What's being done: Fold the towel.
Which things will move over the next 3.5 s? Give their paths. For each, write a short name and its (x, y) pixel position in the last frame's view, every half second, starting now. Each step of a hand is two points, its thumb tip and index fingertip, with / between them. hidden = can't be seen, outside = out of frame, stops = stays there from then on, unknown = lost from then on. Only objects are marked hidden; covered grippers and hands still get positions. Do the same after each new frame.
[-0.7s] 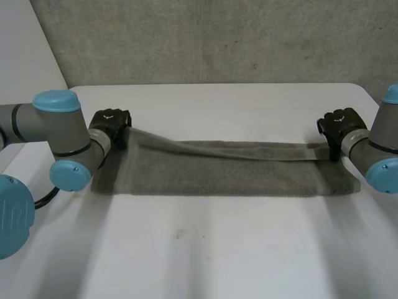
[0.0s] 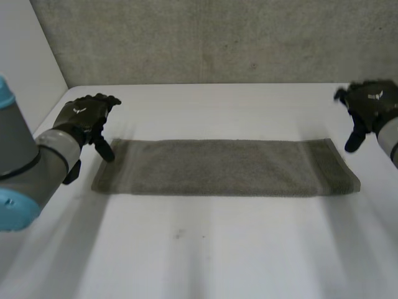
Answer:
gray towel: (226, 168) (244, 171) (263, 173) (265, 173) (245, 173) (232, 178) (226, 178) (221, 179)
left hand: (111, 158)/(120, 103) (112, 163)/(120, 105) (114, 168)/(120, 108) (115, 170)/(119, 109) (114, 170)/(119, 109) (117, 169)/(122, 108) (123, 165)/(128, 102) (129, 161)/(133, 97)
right hand: (349, 149)/(336, 98) outside outside outside (247, 150)/(227, 120) (211, 193)/(183, 146) (211, 195)/(186, 142) (211, 196)/(188, 139)

